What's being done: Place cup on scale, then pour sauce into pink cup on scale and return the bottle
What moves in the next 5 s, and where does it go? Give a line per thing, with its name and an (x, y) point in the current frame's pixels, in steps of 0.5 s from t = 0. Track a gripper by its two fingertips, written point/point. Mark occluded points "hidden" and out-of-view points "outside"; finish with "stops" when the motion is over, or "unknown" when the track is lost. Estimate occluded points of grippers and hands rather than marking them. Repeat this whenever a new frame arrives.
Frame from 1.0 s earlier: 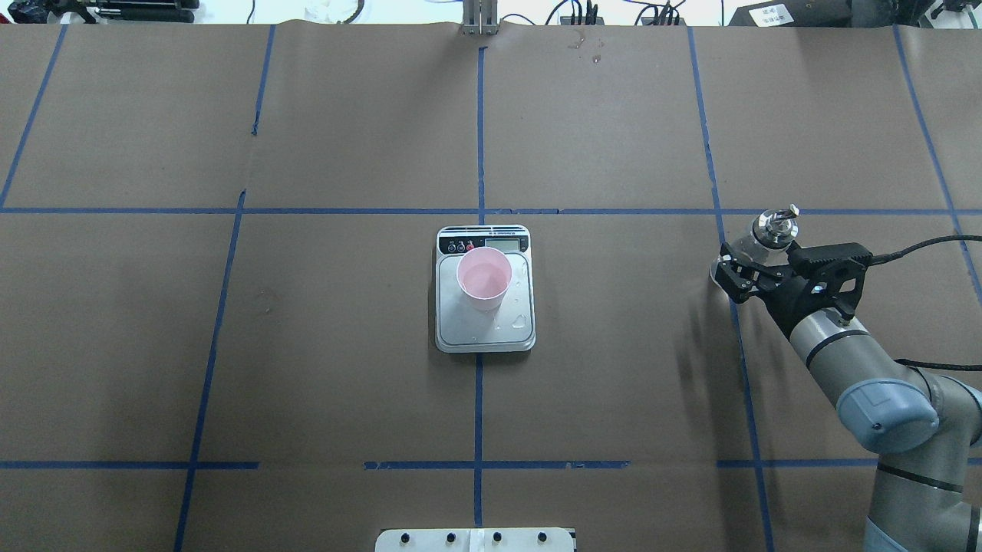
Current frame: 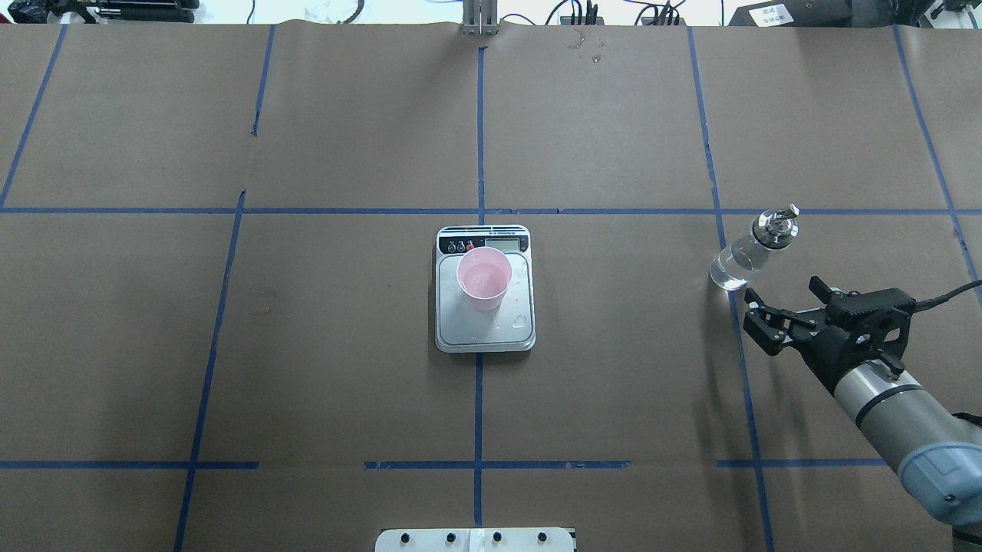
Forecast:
robot's right gripper: (750, 291)/(810, 281) (786, 302)/(849, 289) (805, 302)/(871, 287) (839, 270)/(905, 257) (918, 219)/(979, 205) outside outside outside outside outside outside

